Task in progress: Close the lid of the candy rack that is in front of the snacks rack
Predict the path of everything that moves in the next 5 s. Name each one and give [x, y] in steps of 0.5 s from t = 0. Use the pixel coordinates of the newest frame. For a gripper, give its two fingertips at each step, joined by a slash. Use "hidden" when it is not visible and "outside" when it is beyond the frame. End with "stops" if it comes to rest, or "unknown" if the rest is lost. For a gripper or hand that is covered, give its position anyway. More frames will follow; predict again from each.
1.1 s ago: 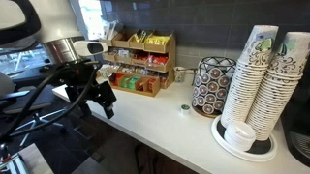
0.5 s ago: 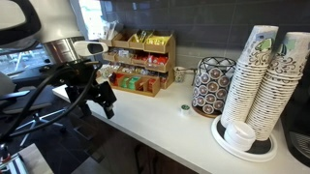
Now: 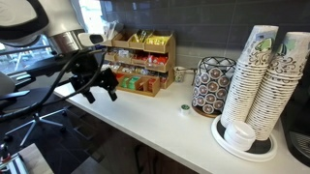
gripper: [115, 101]/[94, 103] [112, 65]/[94, 72] [111, 58]/[95, 65] [111, 58]/[95, 65] [113, 60]/[98, 65] [117, 61]/[105, 62] [123, 60]/[113, 59] [130, 58]/[119, 58] [135, 59]/[125, 58] [136, 62]/[126, 61] [137, 63]/[127, 62]

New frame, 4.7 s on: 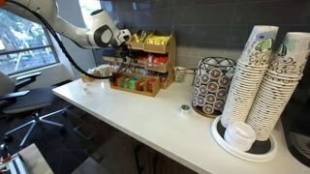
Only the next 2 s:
clear candy rack lid: [135, 66] [134, 69] [134, 78] stops
gripper: [137, 62]/[127, 61] [137, 63]/[128, 62] [138, 65]/[128, 64] [138, 66]/[128, 65] [131, 65]/[120, 65]

